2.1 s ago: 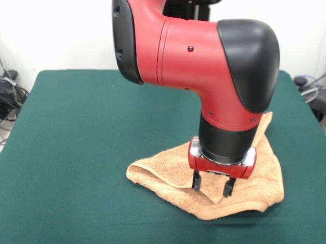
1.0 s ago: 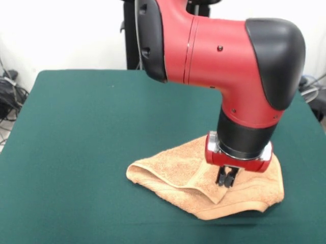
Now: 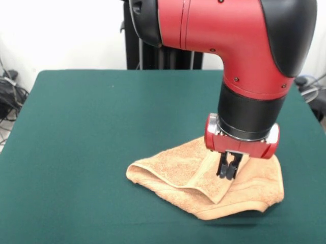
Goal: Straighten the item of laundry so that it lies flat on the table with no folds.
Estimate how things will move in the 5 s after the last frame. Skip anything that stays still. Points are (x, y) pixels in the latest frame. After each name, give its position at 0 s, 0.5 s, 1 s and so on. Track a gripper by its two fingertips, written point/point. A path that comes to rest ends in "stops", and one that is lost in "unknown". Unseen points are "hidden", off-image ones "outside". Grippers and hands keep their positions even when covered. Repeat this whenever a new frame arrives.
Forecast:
gripper: (228, 178)/(228, 178) (230, 179)/(224, 178) (238, 182)/(214, 178) (231, 183)/(206, 179) (222, 185)/(199, 181) (218, 188)/(196, 184) (215, 196)/(194, 192) (206, 197)/(203, 197) (205, 197)/(205, 197) (206, 195)/(206, 195) (206, 182)/(206, 182)

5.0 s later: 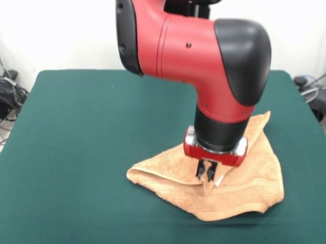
orange towel: (218, 172) (218, 171) (216, 166) (214, 157) (207, 147) (196, 137) (193, 152) (195, 155) stops
gripper: (206, 184)/(206, 184) (206, 163)/(206, 163) (205, 138)/(205, 138) (203, 106)/(203, 106) (205, 80)/(205, 80) (191, 68)/(191, 68) (189, 78)/(170, 73) (189, 78)/(170, 73) (188, 77)/(169, 72) (182, 90)/(162, 84) (178, 108)/(158, 103)

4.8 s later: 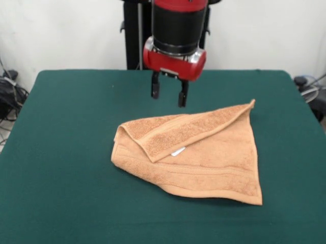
gripper: (179, 105)/(159, 99) (174, 135)/(153, 129) (182, 165)/(161, 159) (187, 178)/(166, 171) (188, 177)/(166, 171) (188, 171)/(166, 165) (181, 161)/(158, 154) (177, 158)/(154, 151) (175, 158)/(153, 151) (174, 157)/(153, 151) (170, 164)/(150, 157)

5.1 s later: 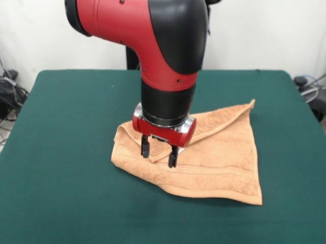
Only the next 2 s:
gripper: (170, 164)/(150, 158) (168, 164)/(149, 157) (167, 158)/(149, 151) (164, 156)/(146, 149) (161, 155)/(144, 148)

